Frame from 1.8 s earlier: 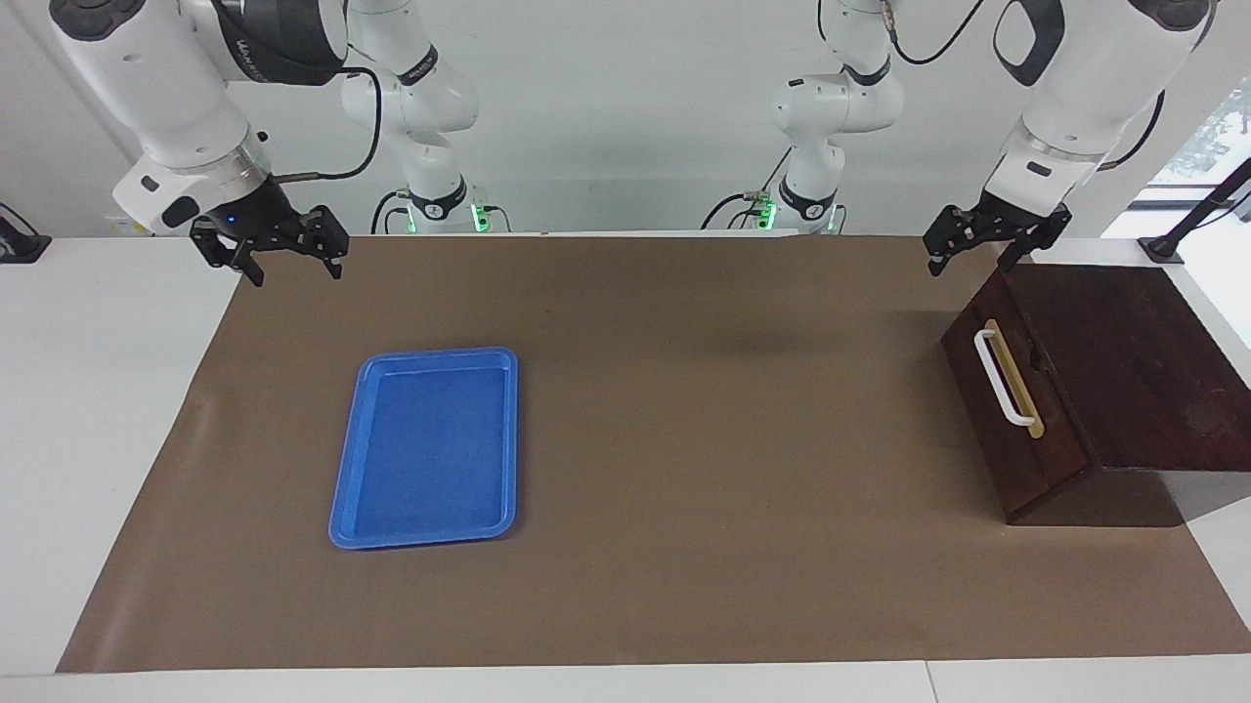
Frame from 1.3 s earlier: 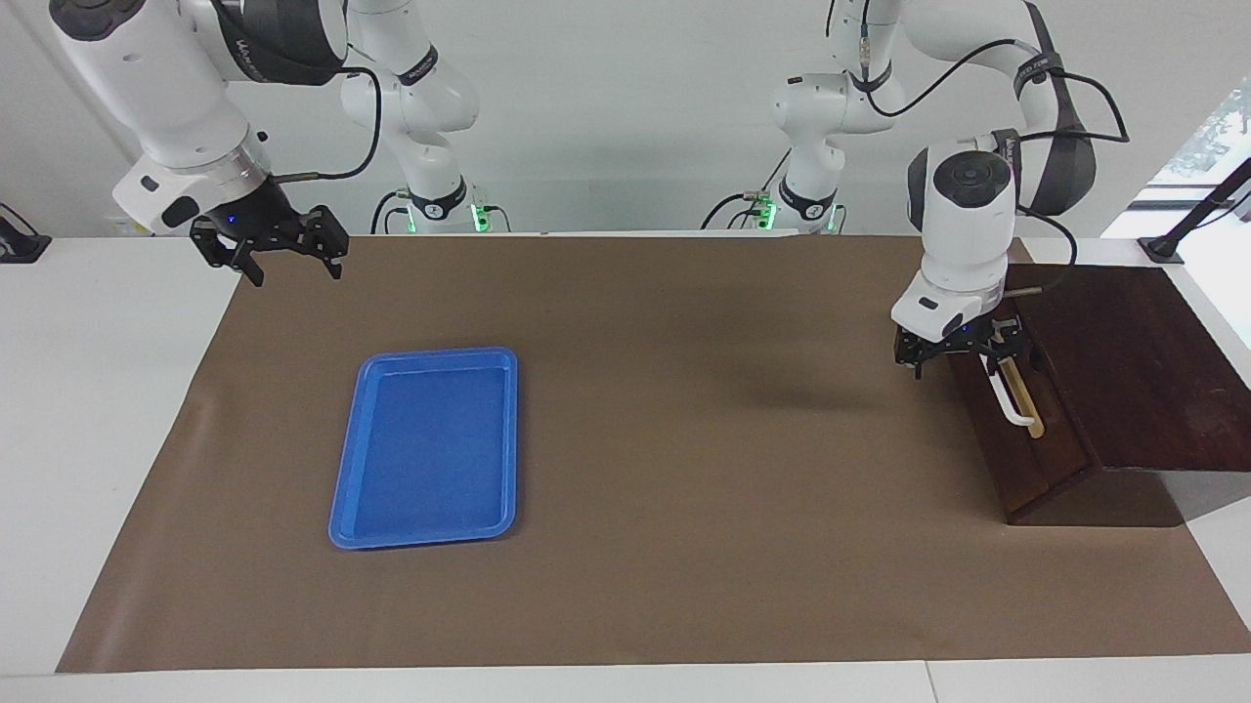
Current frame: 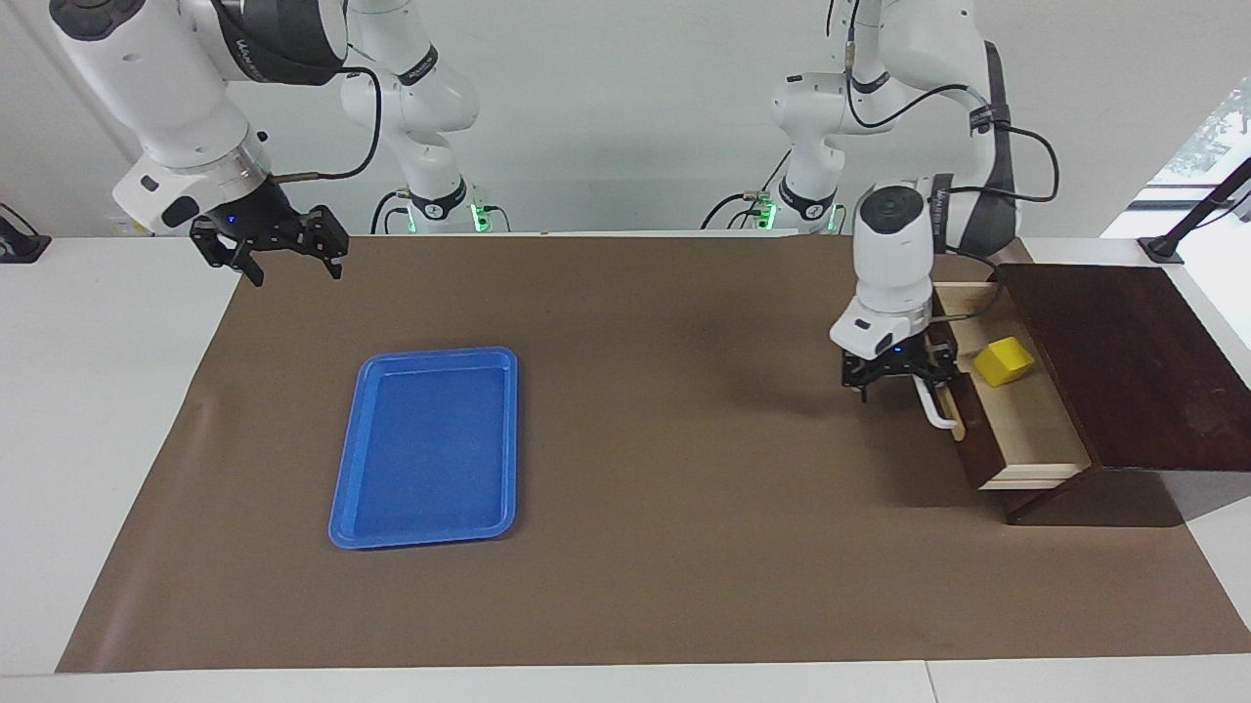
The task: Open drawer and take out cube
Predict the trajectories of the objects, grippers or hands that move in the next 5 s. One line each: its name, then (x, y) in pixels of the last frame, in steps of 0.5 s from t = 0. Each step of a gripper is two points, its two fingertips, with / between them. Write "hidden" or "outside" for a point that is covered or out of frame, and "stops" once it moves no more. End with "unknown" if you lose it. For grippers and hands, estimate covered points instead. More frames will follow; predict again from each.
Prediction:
wooden drawer with white handle: (1028, 389) (975, 391) stops
yellow cube: (1003, 359) (925, 363) (925, 363) (925, 362) (925, 359) (925, 361) (925, 361) (925, 360) (897, 340) (813, 332) (716, 355)
robot's left gripper: (830, 397)/(891, 393) (803, 385)/(863, 379) (929, 375)/(976, 350) (950, 394)/(945, 348) (943, 385)/(933, 339) (948, 383)/(937, 339) (951, 381)/(938, 336) (939, 380)/(924, 341) (965, 351)/(952, 322) (802, 340)/(792, 311) (708, 377)/(695, 352)
robot's right gripper: (262, 280)/(335, 274) (262, 280)/(335, 274) (262, 280)/(335, 274) (266, 272)/(339, 265) (270, 268)/(342, 261) (364, 276)/(416, 287) (477, 306)/(503, 339) (554, 318)/(572, 358) (568, 324)/(582, 368) (600, 324)/(616, 368) (635, 327)/(648, 373)

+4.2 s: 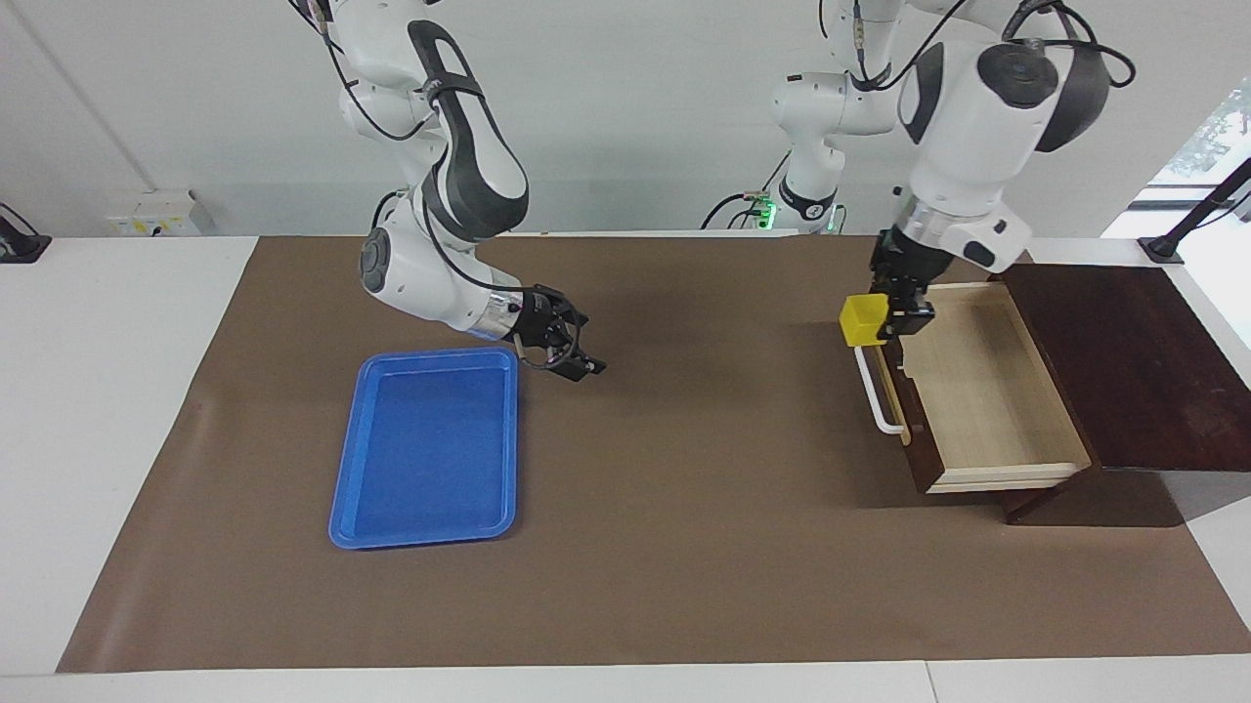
wooden drawer with white handle: (975, 391) (975, 391) (975, 391) (975, 391) (975, 391) (975, 391) (975, 391) (975, 391) (975, 391) (981, 389) (1008, 389)
yellow cube: (864, 320) (766, 343) (688, 361) (686, 361) (684, 361) (684, 359) (683, 356) (683, 354) (687, 353) (600, 393) (492, 428)
robot's left gripper: (897, 337)/(887, 307) (741, 363)/(728, 336) (707, 376)/(694, 351) (706, 376)/(693, 350) (704, 375)/(691, 350) (703, 375)/(691, 349) (704, 375)/(691, 349) (701, 373)/(689, 347) (745, 385)/(726, 340) (884, 417)/(867, 367) (925, 418)/(914, 368)
robot's right gripper: (583, 325)/(598, 368) (616, 327)/(628, 373) (642, 328)/(656, 373) (649, 348)/(665, 393) (661, 344)/(678, 390) (671, 336)/(691, 380) (670, 337)/(689, 381) (676, 353)/(687, 378) (677, 349)/(688, 375) (621, 382)/(628, 411) (475, 427)/(471, 459)

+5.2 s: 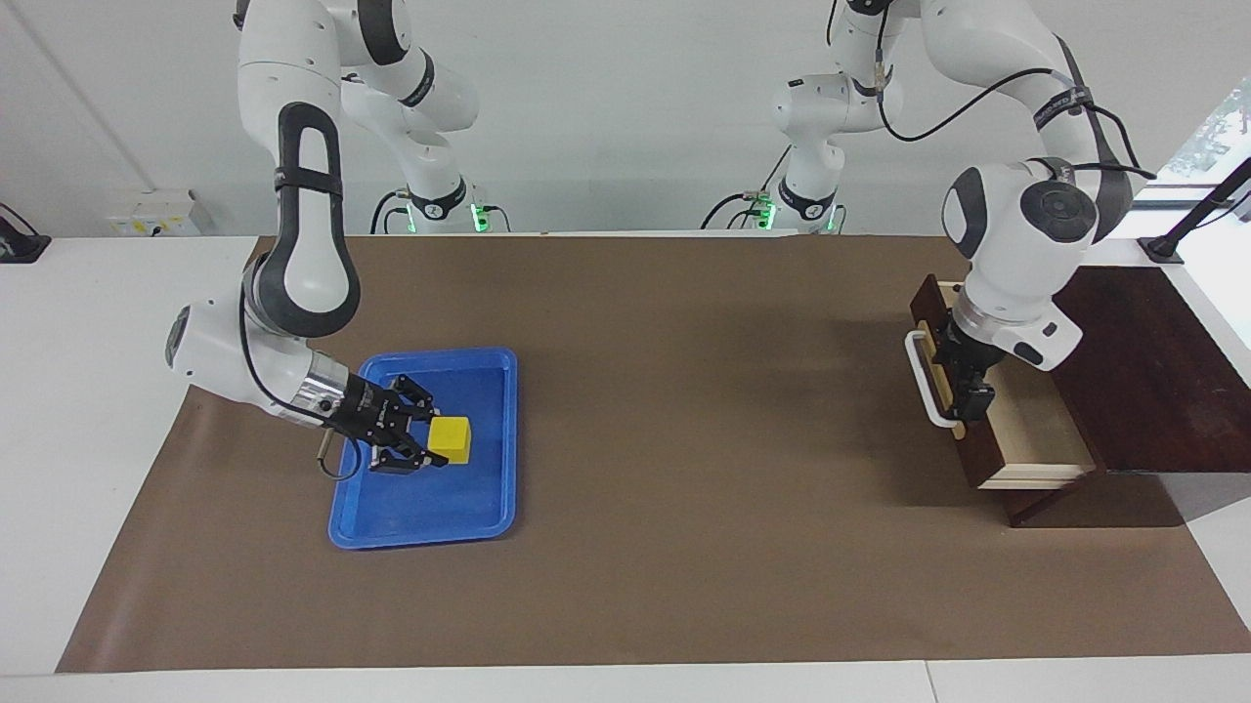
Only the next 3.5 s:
wooden drawer with white handle: (1024, 389) (1085, 387) stops
yellow cube: (450, 439) (442, 449) (458, 457) stops
robot's left gripper: (964, 417)/(950, 366) (1036, 413)/(1019, 363) (975, 415)/(971, 365) (947, 303)/(991, 276) (923, 283)/(982, 271) (926, 276)/(987, 269) (929, 269)/(992, 265) (934, 267)/(997, 263)
robot's right gripper: (451, 431)/(446, 462) (446, 445)/(440, 476) (467, 453)/(460, 483) (467, 441)/(459, 488) (471, 435)/(465, 485) (461, 392)/(465, 439) (382, 314)/(427, 338) (283, 268)/(357, 263)

